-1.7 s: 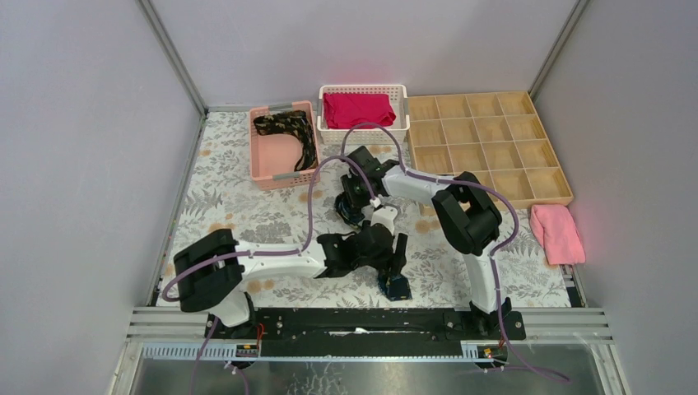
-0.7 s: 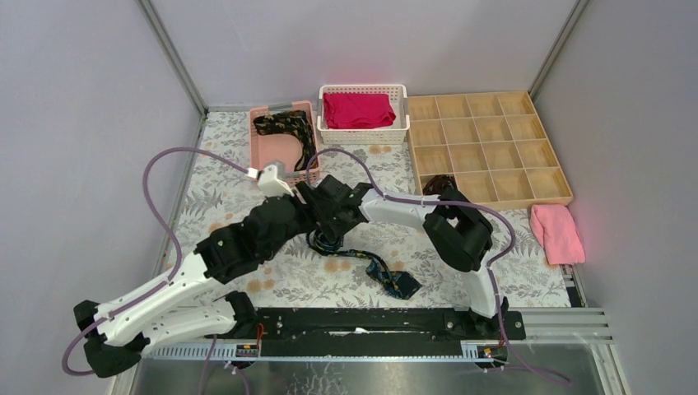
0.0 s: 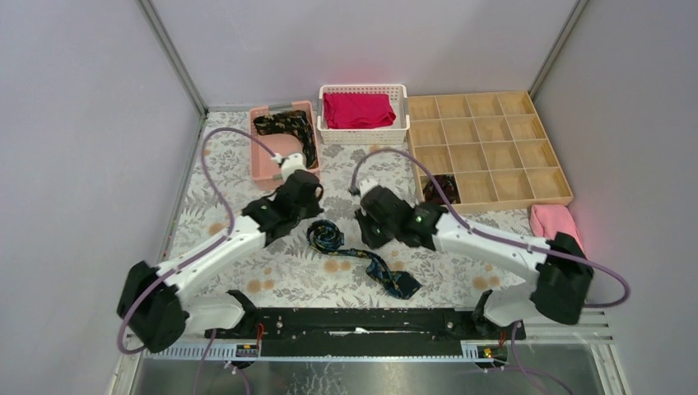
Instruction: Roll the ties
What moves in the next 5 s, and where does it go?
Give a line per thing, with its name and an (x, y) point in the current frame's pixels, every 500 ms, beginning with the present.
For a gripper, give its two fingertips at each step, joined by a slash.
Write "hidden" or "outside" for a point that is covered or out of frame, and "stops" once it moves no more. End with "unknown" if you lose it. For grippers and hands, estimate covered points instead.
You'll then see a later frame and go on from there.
blue patterned tie: (360, 258) (361, 262) (352, 257) (335, 248) (330, 246) (330, 245) (330, 245) (329, 246) (329, 248) (336, 241) (344, 233)
robot's left gripper: (317, 202)/(317, 202) (335, 211)/(335, 211) (329, 230)/(329, 230) (333, 233)/(333, 233) (333, 230)/(333, 230) (322, 189)/(322, 189) (327, 197)/(327, 197) (329, 198)/(329, 198) (330, 199)/(330, 199) (328, 200)/(328, 200) (329, 208)/(329, 208)
robot's right gripper: (362, 240)/(364, 239) (366, 283)/(366, 283) (378, 260)/(378, 260) (359, 221)/(359, 221) (328, 219)/(328, 219) (341, 219)/(350, 215) (350, 222)/(365, 216) (338, 244)/(355, 236) (333, 246)/(351, 237) (334, 249)/(351, 240) (349, 234)/(362, 229)

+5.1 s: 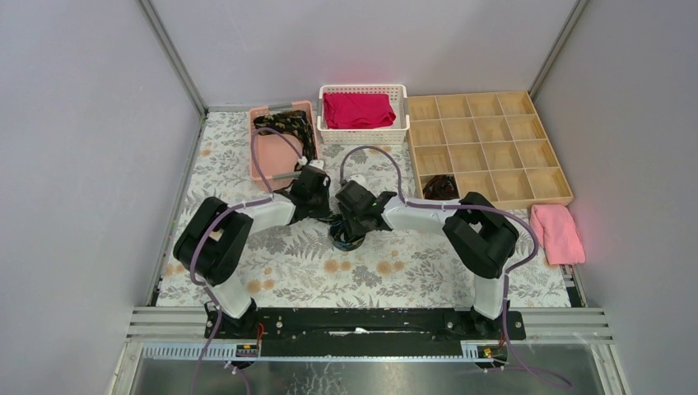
blue patterned tie: (345, 232) (349, 235) (356, 235) (353, 232) (347, 228) (352, 225) (354, 222) (352, 220) (350, 217) stops
robot's left gripper: (329, 210)/(329, 210) (338, 233)/(338, 233) (354, 244)/(354, 244) (350, 247)/(350, 247) (332, 247)/(332, 247) (348, 244)/(348, 244) (364, 232)/(364, 232) (361, 249)/(361, 249) (332, 220)/(332, 220) (312, 205)/(312, 205) (320, 203)/(320, 203)
robot's right gripper: (352, 230)/(365, 226) (356, 217)/(370, 214) (352, 212)/(364, 209) (349, 212)/(360, 209) (348, 212)/(356, 210) (348, 212)/(354, 210) (347, 213)/(354, 211) (340, 213)/(355, 208) (344, 197)/(362, 191) (376, 230)/(376, 230) (372, 244)/(372, 244)

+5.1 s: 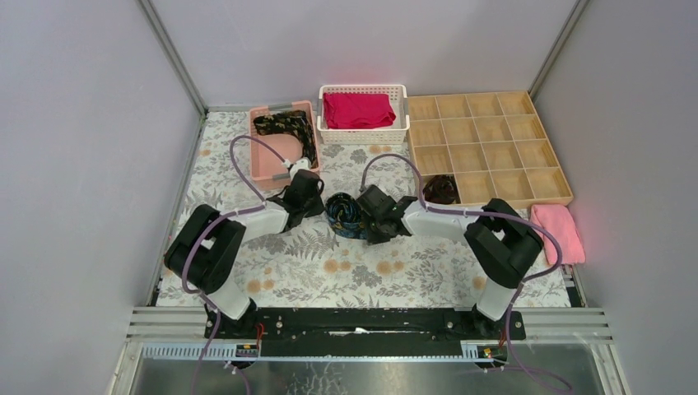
blue patterned tie: (346, 216) (349, 213) (355, 215) (361, 216) (361, 216) (359, 216) (357, 216) (355, 214) (354, 212) (351, 215) (350, 218)
robot's left gripper: (321, 203)/(321, 203) (330, 203)/(330, 203) (342, 211)/(342, 211) (342, 218)/(342, 218) (341, 218)/(341, 218) (326, 210)/(326, 210) (335, 198)/(335, 198) (338, 202)/(338, 202) stops
robot's right gripper: (371, 241)/(371, 241) (370, 209)/(370, 209) (359, 200)/(359, 200) (365, 185)/(377, 183) (372, 192)/(393, 191) (366, 225)/(388, 226) (359, 227)/(381, 228) (350, 212)/(372, 214) (345, 207)/(367, 207) (339, 212)/(361, 211) (339, 217)/(361, 215)

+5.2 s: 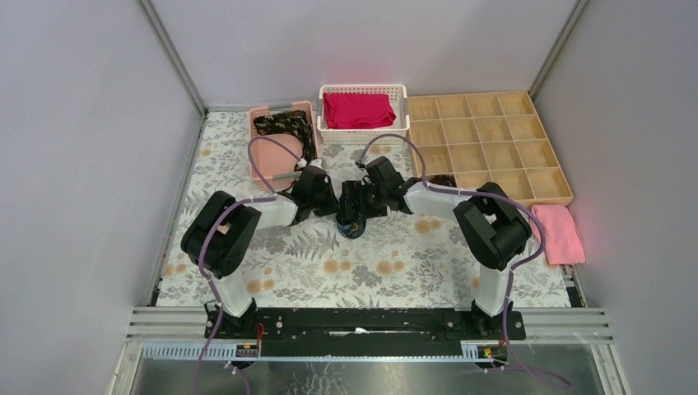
blue patterned tie: (350, 219) (350, 228) (350, 233) (349, 239) (350, 245) (350, 249) (351, 252) (351, 254) (365, 238) (413, 202) (462, 186)
robot's left gripper: (342, 206)/(342, 206) (343, 215)/(343, 215) (338, 225)/(338, 225) (340, 229)/(340, 229) (342, 233)/(342, 233) (340, 234)/(340, 234) (341, 240)/(341, 240) (344, 242)/(344, 242) (325, 214)/(325, 214) (333, 212)/(333, 212) (343, 213)/(343, 213)
robot's right gripper: (337, 219)/(360, 217) (338, 225)/(361, 222) (339, 229)/(361, 226) (335, 238)/(358, 232) (333, 244)/(358, 238) (334, 252)/(359, 244) (339, 251)/(361, 244) (351, 245)/(352, 244) (366, 238)/(370, 237) (426, 176)/(430, 177) (469, 177)/(472, 180)

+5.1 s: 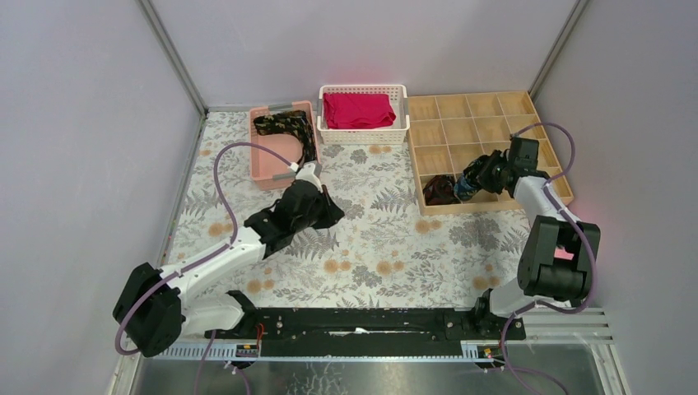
blue patterned tie: (468, 184) (470, 185) (474, 188) (474, 189) (474, 192) (474, 197) (474, 205) stops
wooden compartment tray: (487, 152) (487, 152) (487, 152) (487, 152) (487, 154) (487, 159) (487, 166) stops
dark brown rolled tie: (441, 190) (441, 190) (441, 190) (441, 190) (440, 193) (440, 198) (436, 206) stops
folded pink cloth: (557, 234) (557, 234) (557, 234) (557, 234) (558, 237) (560, 244) (565, 254) stops
robot's left gripper: (344, 213)/(344, 213) (348, 213)/(348, 213) (352, 213)/(352, 213) (352, 216)/(352, 216) (354, 217)/(354, 217) (354, 220)/(354, 220) (357, 223)/(357, 223) (359, 224)/(359, 224) (360, 227)/(360, 227) stops
robot's right gripper: (470, 179)/(473, 181) (466, 185)/(469, 187) (477, 195)/(481, 197) (479, 196)/(483, 197) (483, 199)/(488, 199) (473, 206)/(492, 209) (470, 203)/(490, 209) (481, 204)/(481, 204) (477, 218)/(477, 218) (477, 196)/(477, 196) (464, 217)/(464, 217)

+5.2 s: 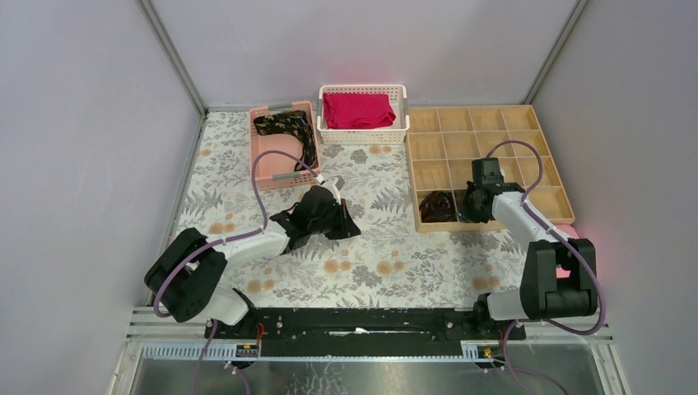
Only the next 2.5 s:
robot's right gripper: (463, 218)/(463, 218) (477, 199)/(477, 199) (486, 217)/(486, 217) (482, 193)/(482, 193) (468, 166)/(493, 178) (466, 165)/(494, 178)

